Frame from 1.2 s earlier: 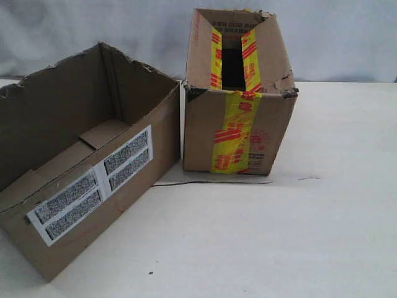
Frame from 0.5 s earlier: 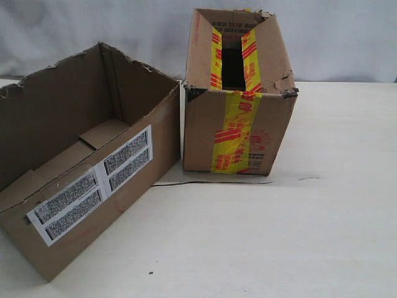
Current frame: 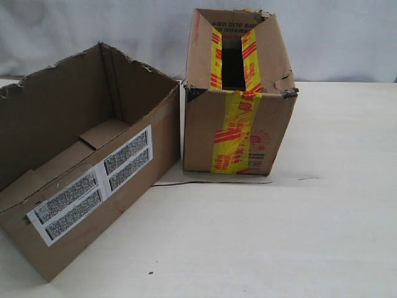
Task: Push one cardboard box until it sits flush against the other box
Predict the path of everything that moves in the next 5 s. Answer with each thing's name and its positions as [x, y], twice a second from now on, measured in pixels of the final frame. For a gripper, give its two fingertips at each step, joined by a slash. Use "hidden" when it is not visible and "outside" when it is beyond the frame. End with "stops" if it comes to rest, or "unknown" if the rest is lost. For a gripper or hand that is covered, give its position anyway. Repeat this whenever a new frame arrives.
open cardboard box with white labels: [79, 155] [80, 155] [85, 151] [98, 135] [114, 111] [124, 99] stops
black robot gripper: outside outside outside [40, 186]/[49, 218] [102, 152]/[114, 174] [137, 137]/[147, 157] [126, 130]/[127, 168] [65, 160]/[52, 237] [23, 177]/[8, 272] outside outside

